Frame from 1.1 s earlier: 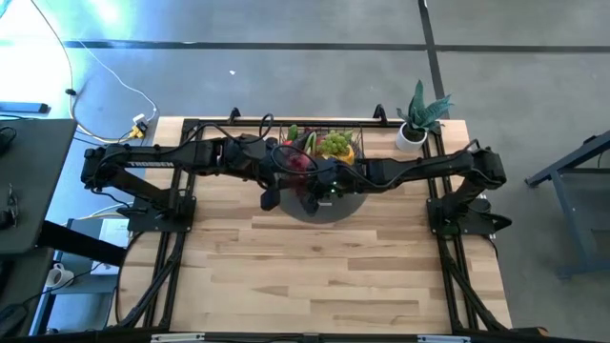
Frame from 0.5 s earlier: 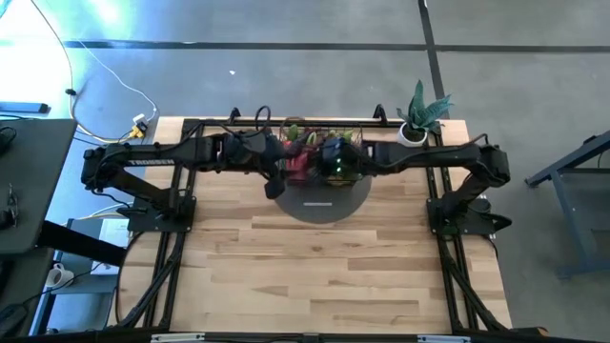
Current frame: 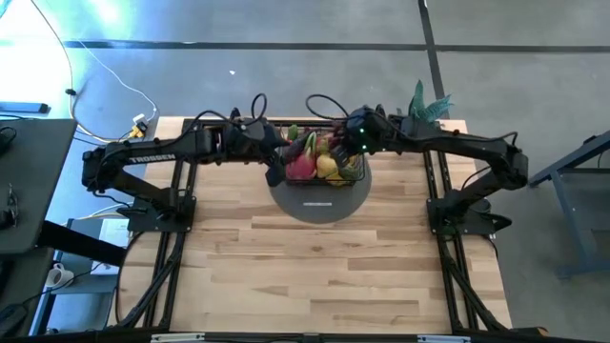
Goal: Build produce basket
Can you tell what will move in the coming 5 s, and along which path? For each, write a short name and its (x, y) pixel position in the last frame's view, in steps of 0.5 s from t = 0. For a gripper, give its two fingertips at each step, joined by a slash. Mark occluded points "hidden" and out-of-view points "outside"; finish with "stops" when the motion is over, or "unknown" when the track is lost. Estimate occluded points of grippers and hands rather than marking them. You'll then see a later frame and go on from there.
robot's left gripper: (291, 145)/(296, 159) (289, 140)/(295, 153) (289, 140)/(295, 153) (289, 140)/(295, 153) (273, 142)/(278, 156) (257, 164)/(260, 179) (248, 178)/(249, 192) (236, 181)/(236, 194) (241, 189)/(241, 201) stops
robot's right gripper: (337, 143)/(337, 143) (348, 150)/(348, 150) (352, 148)/(352, 148) (352, 149)/(356, 144) (350, 144)/(357, 138) (325, 148)/(331, 142) (317, 166)/(321, 159) (333, 155)/(336, 147) (388, 137)/(389, 127) (403, 144)/(406, 134) (398, 167)/(400, 158)

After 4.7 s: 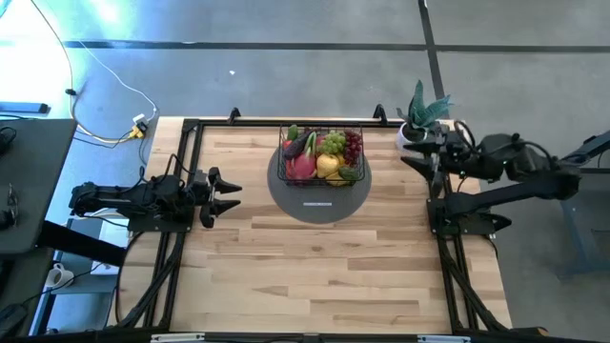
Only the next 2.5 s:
robot's right gripper: (400, 155)/(402, 146) (398, 173)/(399, 164) (394, 183)/(395, 175) (383, 191)/(385, 184) stops

